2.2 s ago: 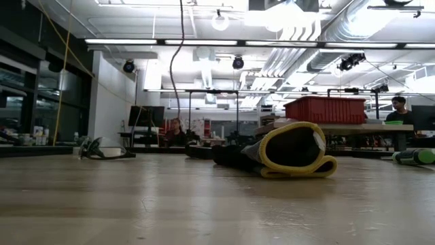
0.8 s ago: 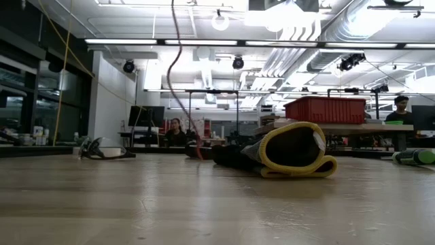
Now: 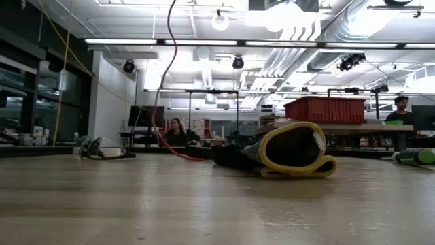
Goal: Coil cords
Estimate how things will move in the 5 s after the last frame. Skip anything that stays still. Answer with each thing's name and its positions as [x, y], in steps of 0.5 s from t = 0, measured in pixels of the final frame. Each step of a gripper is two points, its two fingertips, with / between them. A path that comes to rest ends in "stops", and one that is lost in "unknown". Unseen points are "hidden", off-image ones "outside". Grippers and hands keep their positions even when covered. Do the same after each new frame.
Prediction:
red cord: [160, 84] [169, 83] [199, 76] [216, 68] [197, 65] [196, 68] [190, 69] [185, 69] [187, 69] stops

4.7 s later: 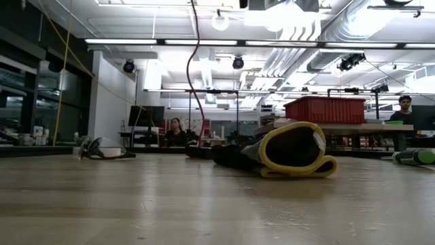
red cord: [188, 71] [191, 71] [194, 72] [192, 71] [192, 71] [198, 71] [202, 71] [197, 71] [192, 71] [199, 71] [205, 71]
right gripper: outside outside outside [205, 6]/[207, 0] [200, 12]/[196, 3] [198, 8]/[194, 0] [196, 5]/[197, 0] [200, 3]/[201, 0] outside outside outside

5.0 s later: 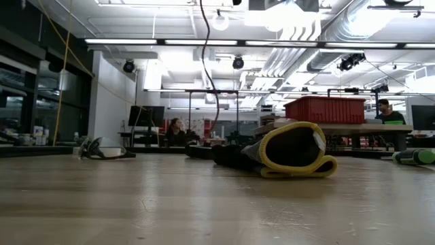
red cord: [205, 71] [202, 71] [206, 71] [204, 71] [203, 71] [202, 71] [203, 70] [195, 67] [172, 67] [167, 63] [165, 63]

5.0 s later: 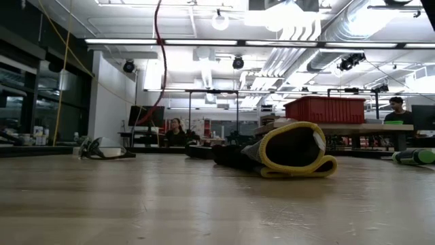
red cord: [165, 63] [169, 62] [181, 64] [182, 62] [172, 54] [171, 55] [178, 56] [192, 53] [175, 52] [186, 53] [173, 49]

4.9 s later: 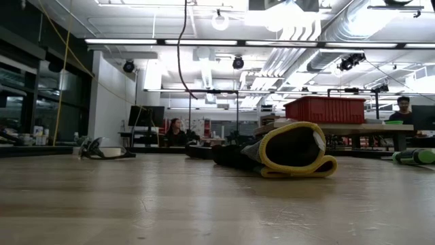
red cord: [178, 50] [152, 45] [148, 36] [149, 26] [150, 27] [160, 41] [181, 49] [162, 46] [182, 60] [179, 50] [175, 41]

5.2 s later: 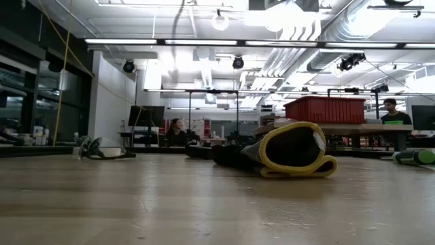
red cord: [174, 37] [190, 34] [207, 32] [209, 42] [213, 49] [207, 50] [198, 50] [207, 45] [223, 41] [237, 45] [231, 50]
right gripper: outside outside outside outside [254, 27]/[252, 17] [270, 33]/[268, 23] [275, 29]/[272, 18] [271, 18]/[270, 10] [266, 9]/[269, 5] [246, 4]/[249, 1] outside

